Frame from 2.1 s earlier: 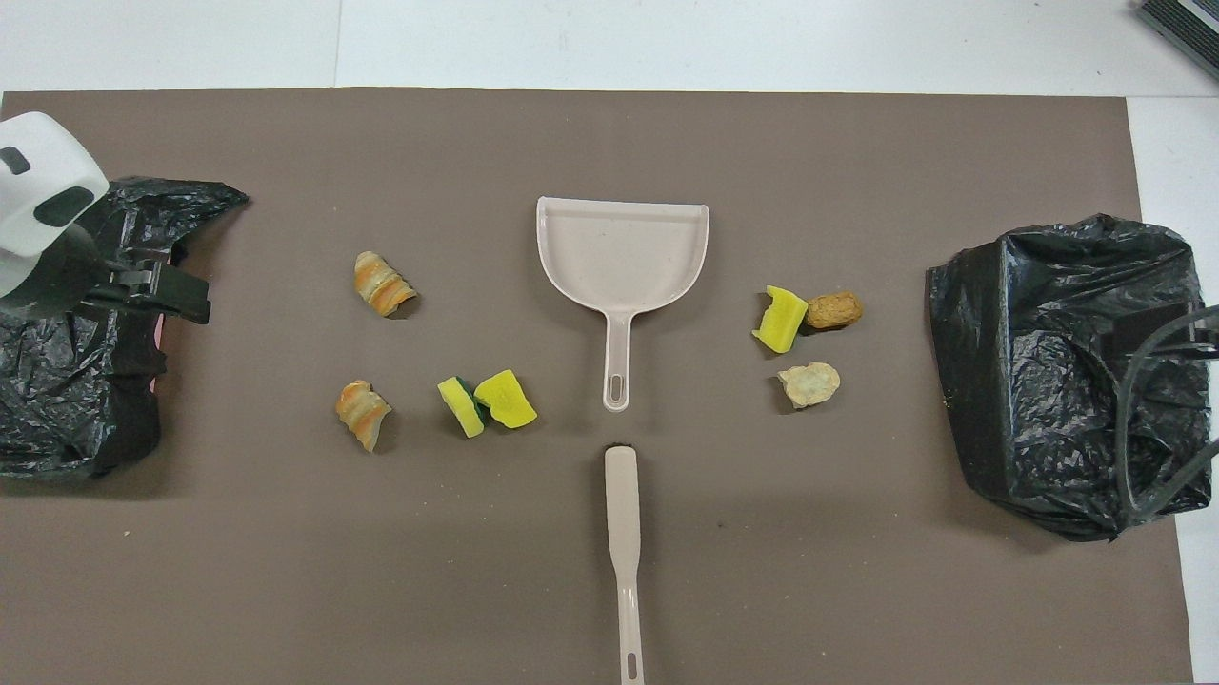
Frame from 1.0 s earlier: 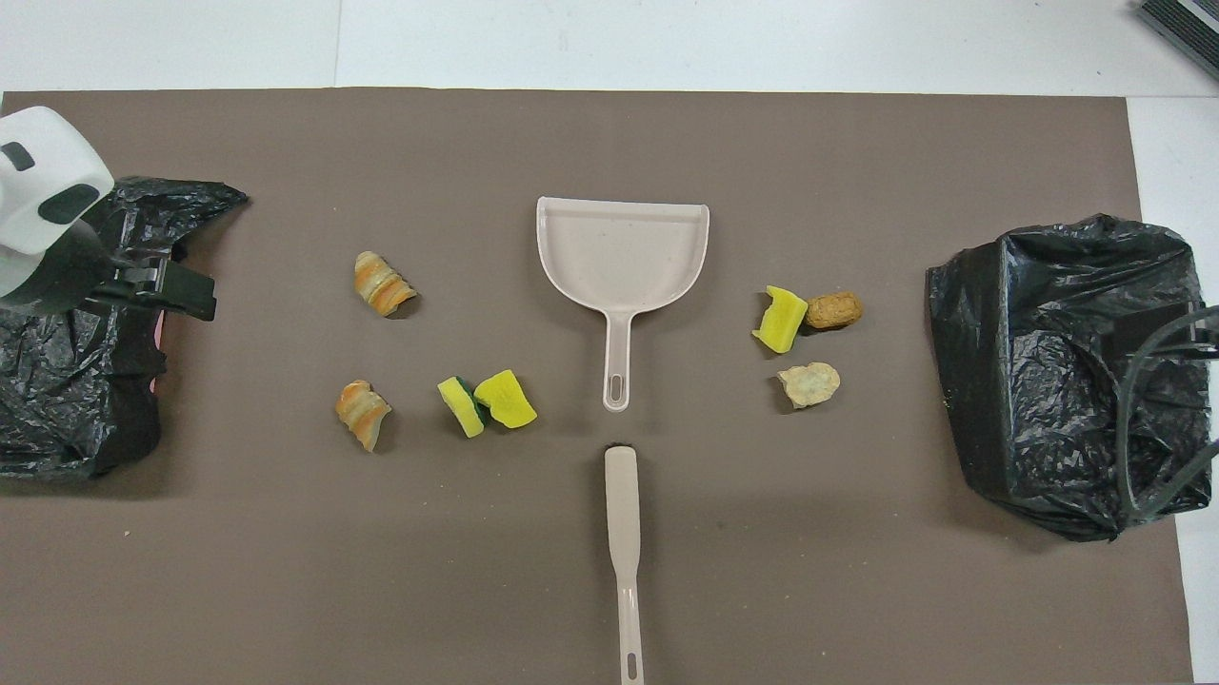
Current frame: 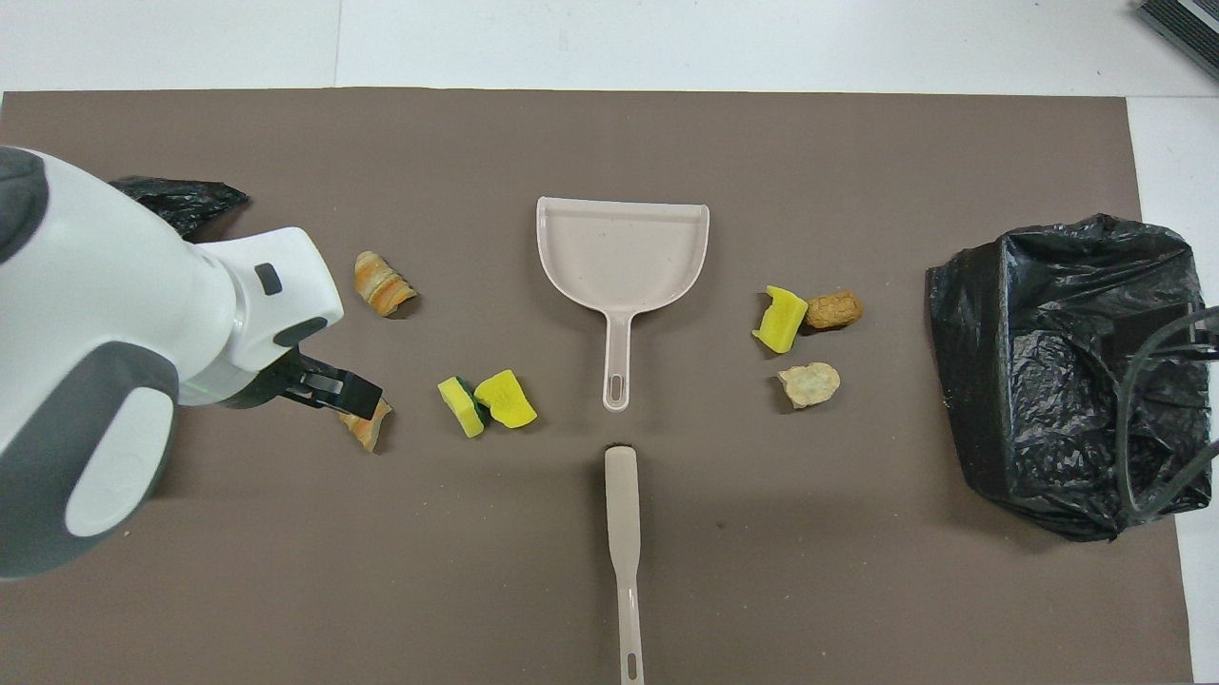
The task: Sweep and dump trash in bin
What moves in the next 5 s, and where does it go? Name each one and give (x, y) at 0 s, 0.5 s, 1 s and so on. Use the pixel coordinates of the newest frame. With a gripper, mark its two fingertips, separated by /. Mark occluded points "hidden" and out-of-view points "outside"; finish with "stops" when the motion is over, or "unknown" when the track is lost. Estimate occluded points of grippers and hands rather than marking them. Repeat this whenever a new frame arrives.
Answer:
beige hand brush: (627, 561) (627, 561) (627, 561) (627, 561) (627, 561) (628, 560) (600, 541) (505, 479) (386, 402) (319, 345) (284, 288)
robot's left gripper: (356, 400)/(266, 373) (482, 478)/(397, 449) (606, 555)/(526, 537) (670, 617)/(593, 607) (674, 630)/(601, 620) (651, 623)/(623, 619) (617, 601)/(595, 601) (529, 541)/(505, 543) (377, 456)/(354, 453) (301, 411)/(281, 406) (274, 344)/(253, 339)
robot's right gripper: outside/(1110, 345) outside/(1110, 346) outside/(1109, 347) outside/(1109, 347) outside/(1108, 348) outside/(1109, 348) outside/(1109, 348) (1178, 354)/(1067, 348) (918, 319)/(825, 311) (736, 333)/(658, 328) (668, 349)/(597, 348)

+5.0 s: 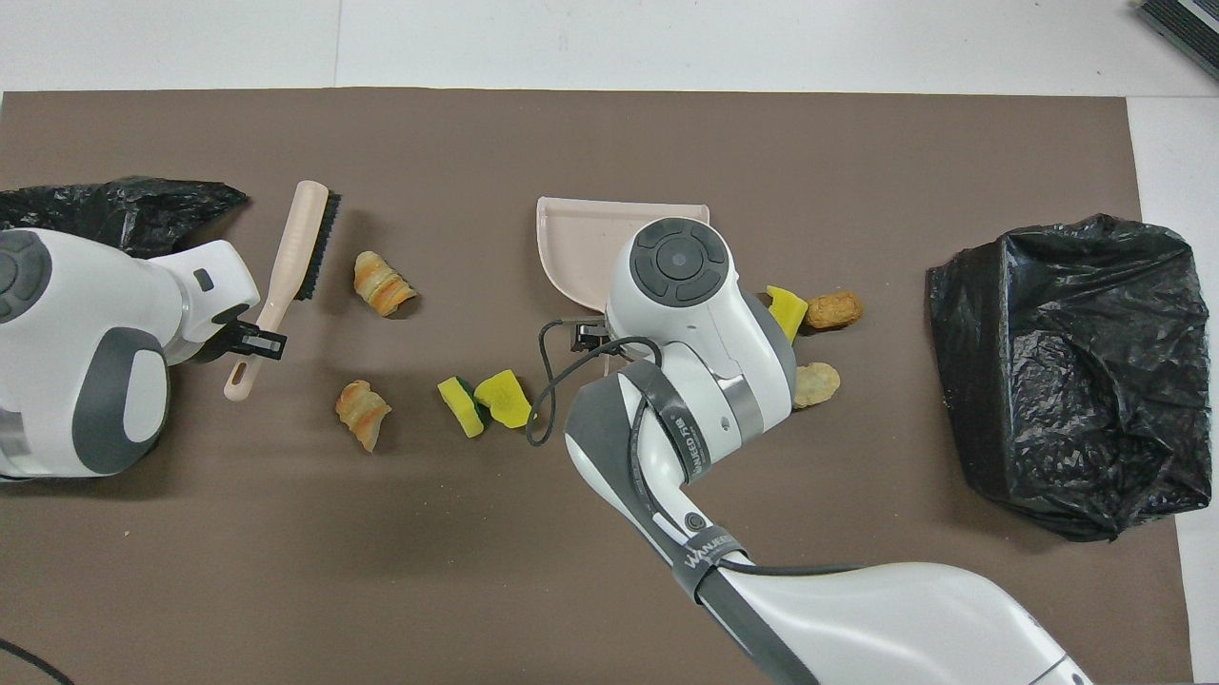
beige dustpan: (621, 272) (614, 272) (608, 272) (581, 285) (638, 357) (644, 418) (601, 422) (594, 422) (594, 422) (619, 385) (784, 348)
beige hand brush: (284, 287) (304, 318) (324, 348) (263, 343) (269, 394) (329, 435) (389, 441) (472, 456) (529, 463) (466, 425) (464, 430)
striped pastry piece: (383, 284) (402, 322) (421, 361) (421, 362) (421, 362) (421, 362) (449, 368) (534, 395) (577, 398) (614, 361) (773, 323)
striped pastry piece: (362, 413) (362, 413) (362, 413) (362, 413) (362, 413) (383, 420) (427, 430) (513, 450) (568, 463) (605, 429) (760, 401)
narrow yellow-green sponge piece: (461, 405) (461, 405) (461, 405) (461, 405) (461, 405) (461, 405) (477, 422) (556, 460) (606, 460) (653, 422) (826, 396)
wide yellow sponge piece: (505, 398) (505, 398) (505, 398) (505, 398) (505, 398) (505, 398) (518, 401) (589, 422) (610, 425) (651, 386) (821, 353)
robot's left gripper: (274, 343)/(254, 338) (294, 355)/(278, 343) (283, 393)/(272, 378) (228, 395)/(212, 383) (254, 449)/(234, 443) (332, 489)/(310, 487) (394, 493)/(372, 491) (477, 509)/(456, 506) (545, 524)/(524, 521) (459, 474)/(438, 472) (453, 476)/(432, 474)
robot's right gripper: (668, 349)/(597, 348) (657, 352)/(593, 351) (630, 355)/(608, 357) (651, 365)/(629, 376) (744, 402)/(731, 424) (746, 434)/(740, 458) (699, 445)/(692, 468) (685, 451)/(677, 474) (684, 451)/(676, 473) (701, 433)/(691, 455) (895, 400)/(880, 424)

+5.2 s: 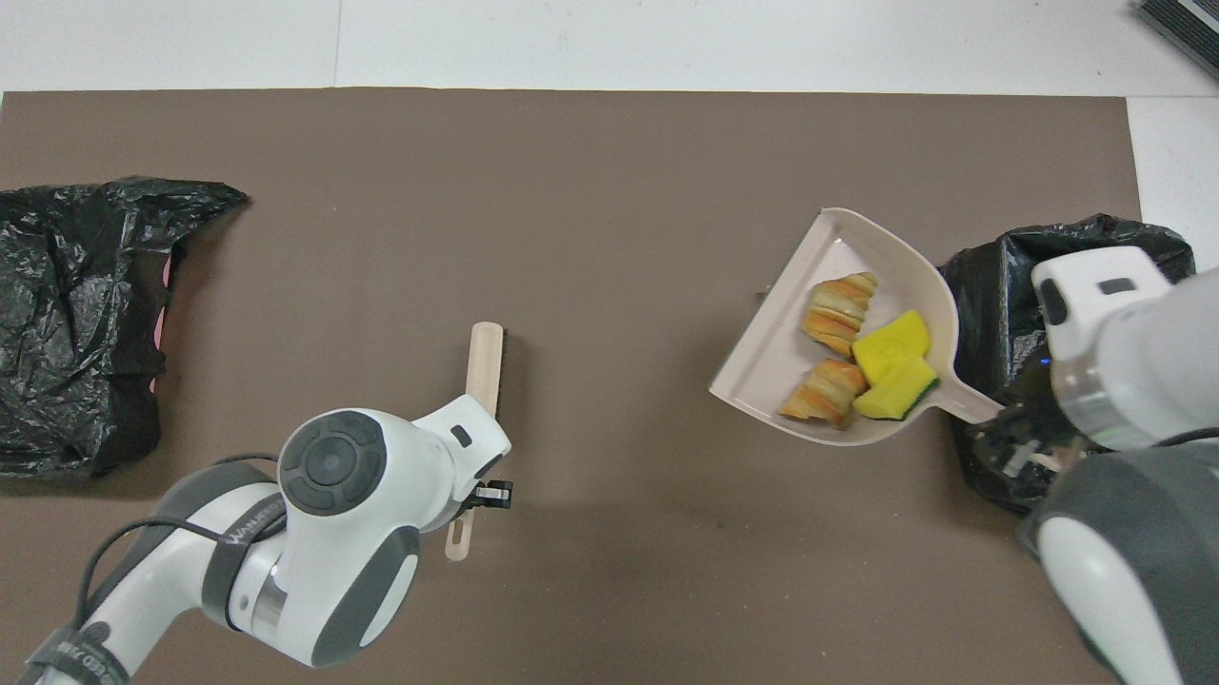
beige dustpan: (851, 339) (1122, 396) (1192, 413) (1198, 400) (1193, 403) (1193, 399) (1191, 393) (1179, 388) (1162, 389) hidden hidden
beige hand brush: (474, 438) (545, 510) (564, 537) stops
striped pastry piece: (838, 312) (1090, 371) (1164, 388) (1146, 379) (1076, 377) (1037, 375) (1038, 375) (1036, 375) (1036, 375) hidden hidden
striped pastry piece: (823, 394) (1091, 453) (1177, 464) (1162, 453) (1118, 454) (1078, 450) (1059, 447) stops
narrow yellow-green sponge piece: (895, 390) (1175, 443) hidden (1216, 448) (1201, 451) (1145, 454) (1106, 454) (1102, 453) (1099, 453) hidden hidden
wide yellow sponge piece: (890, 344) (1156, 396) (1216, 412) (1209, 393) (1188, 392) (1179, 388) (1176, 383) (1165, 384) hidden hidden hidden
robot's left gripper: (478, 492)/(457, 490) (554, 562)/(532, 562) (576, 591)/(555, 592) (577, 571)/(517, 580) (464, 469)/(390, 488) (343, 394)/(266, 403) (220, 345)/(137, 349) (156, 329)/(60, 334) (141, 325)/(39, 326) (134, 323)/(30, 317) (133, 326)/(29, 320)
robot's right gripper: (988, 404)/(973, 430) outside outside outside outside outside outside outside outside outside outside

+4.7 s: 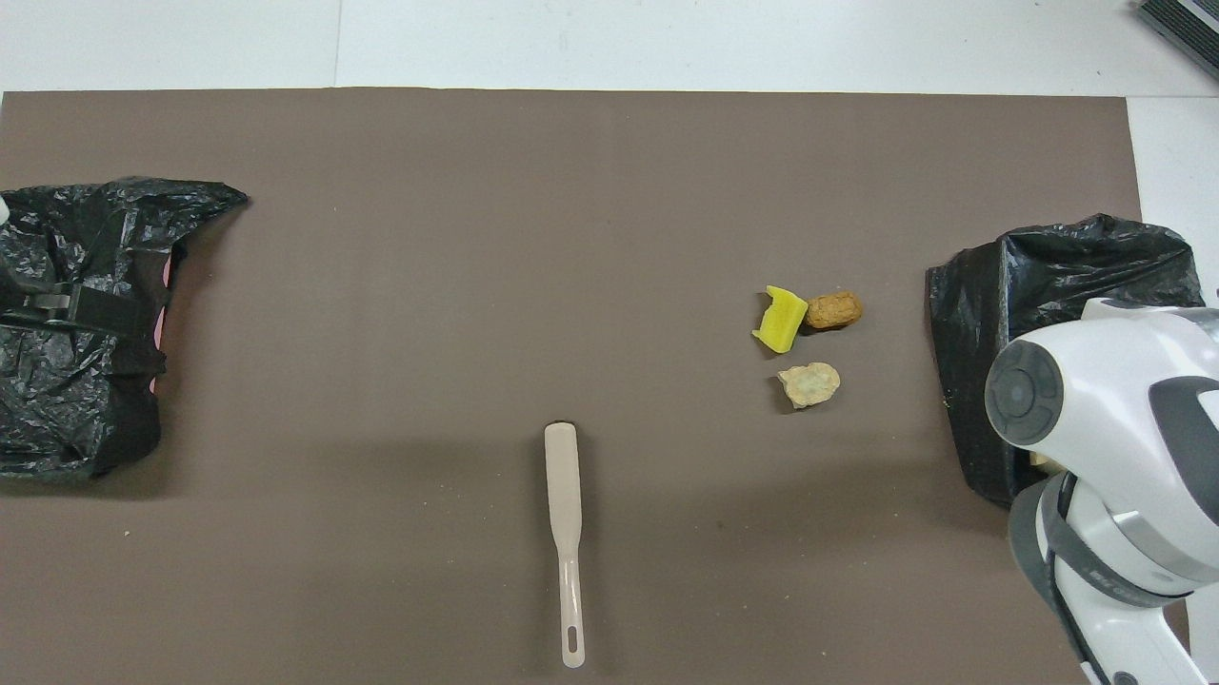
beige dustpan: hidden hidden hidden (904, 362) (734, 283) (621, 243) (578, 235) stops
robot's left gripper: (132, 325)/(28, 319) (133, 326)/(29, 320) (137, 329)/(33, 322) (137, 331)/(34, 324) (137, 332)/(34, 325) (139, 333)/(35, 325) (140, 333)/(37, 325) (141, 333)/(38, 325) (197, 338)/(98, 323) (314, 327)/(226, 304) (407, 311)/(329, 286)
robot's right gripper: outside outside outside (1050, 449)/(1025, 473) (777, 377)/(748, 384) (621, 333)/(595, 332) (579, 317)/(556, 315) (586, 307)/(533, 303) (594, 376)/(511, 375) (591, 540)/(509, 547) (608, 614)/(532, 625)

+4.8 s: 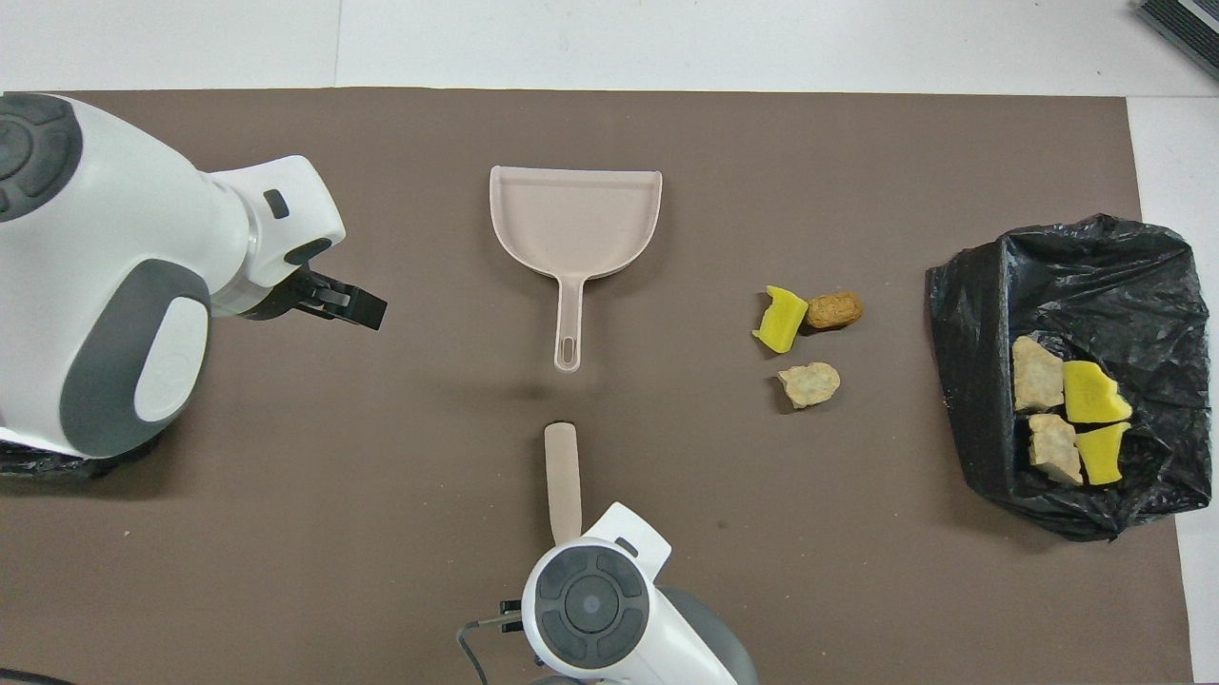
beige dustpan: (573, 240) (573, 240) (573, 240) (573, 240) (575, 238) (569, 223) (551, 218) (564, 252) (595, 308) (611, 337) (617, 346)
beige hand brush: (566, 540) (566, 540) (563, 541) (570, 540) (636, 529) (767, 492) (890, 416) (916, 380) (869, 397) (790, 415) (723, 422)
notched yellow-green sponge piece: (779, 318) (779, 318) (779, 318) (779, 318) (779, 318) (779, 318) (779, 318) (779, 318) (751, 327) (702, 357) (656, 385)
golden-brown nugget: (832, 310) (832, 310) (832, 310) (832, 310) (832, 310) (832, 310) (832, 310) (832, 310) (800, 318) (741, 325) (693, 330)
pale bread chunk: (810, 384) (810, 384) (810, 384) (810, 384) (810, 384) (810, 384) (810, 384) (810, 384) (802, 386) (756, 399) (702, 411)
robot's left gripper: (372, 312)/(289, 287) (476, 312)/(401, 291) (557, 313)/(484, 299) (599, 323)/(530, 313) (578, 315)/(555, 312) (559, 301)/(535, 296) (494, 287)/(473, 274) (477, 303)/(468, 281) (505, 341)/(500, 318) (528, 376)/(522, 354) (533, 380)/(528, 357)
robot's right gripper: (612, 608)/(533, 617) (607, 602)/(533, 614) (593, 591)/(543, 603) (582, 596)/(561, 601) (649, 587)/(627, 593) (799, 566)/(776, 572) (923, 469)/(901, 476) (950, 418)/(929, 424) (890, 443)/(869, 447) (805, 474)/(786, 477) (719, 482)/(699, 482)

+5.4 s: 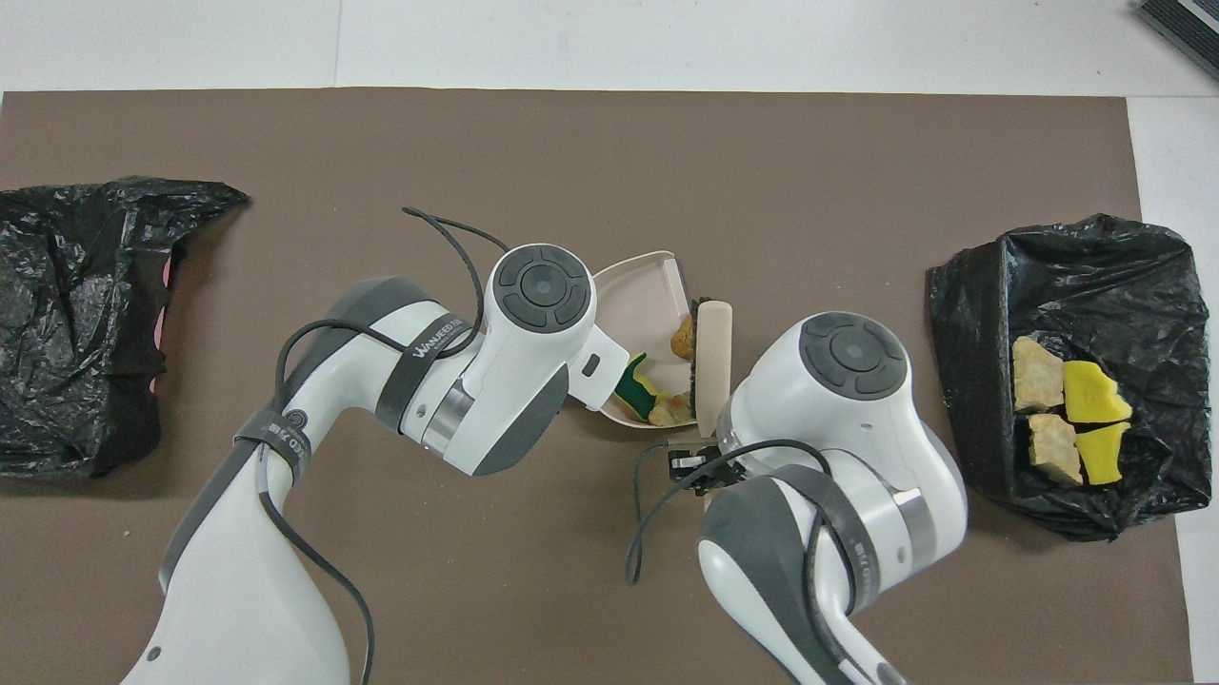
beige dustpan: (617, 344) (603, 325) (585, 297) (572, 270) (559, 244) (512, 235) (387, 230) (217, 243) (66, 279) (0, 281) (0, 228)
beige hand brush: (710, 415) (778, 388) (759, 387) (723, 408) (754, 462) (674, 546) (644, 547) (633, 546) (629, 556) stops
notched yellow-green sponge piece: (636, 386) (599, 358) (574, 329) (558, 302) (543, 272) (494, 255) (369, 243) (198, 258) (46, 291) hidden hidden
golden-brown nugget: (693, 333) (677, 312) (653, 281) (634, 249) (599, 228) (520, 235) (400, 230) (233, 245) (76, 279) (0, 276) (0, 263)
pale bread chunk: (672, 407) (642, 379) (616, 352) (594, 326) (571, 305) (515, 294) (387, 290) (218, 304) (70, 339) hidden (0, 341)
robot's left gripper: (533, 380)/(528, 357) (517, 364)/(512, 342) (483, 329)/(479, 307) (474, 311)/(470, 289) (466, 293)/(462, 271) (410, 277)/(407, 254) (264, 258)/(264, 233) (72, 277)/(72, 251) outside outside outside
robot's right gripper: (721, 486)/(700, 486) (863, 439)/(843, 449) (781, 438)/(763, 448) (758, 454)/(739, 462) (788, 552)/(763, 557) (694, 624)/(671, 628) (658, 615)/(637, 616) (644, 607)/(623, 608) (647, 597)/(597, 602) (663, 534)/(586, 536) (770, 413)/(691, 405)

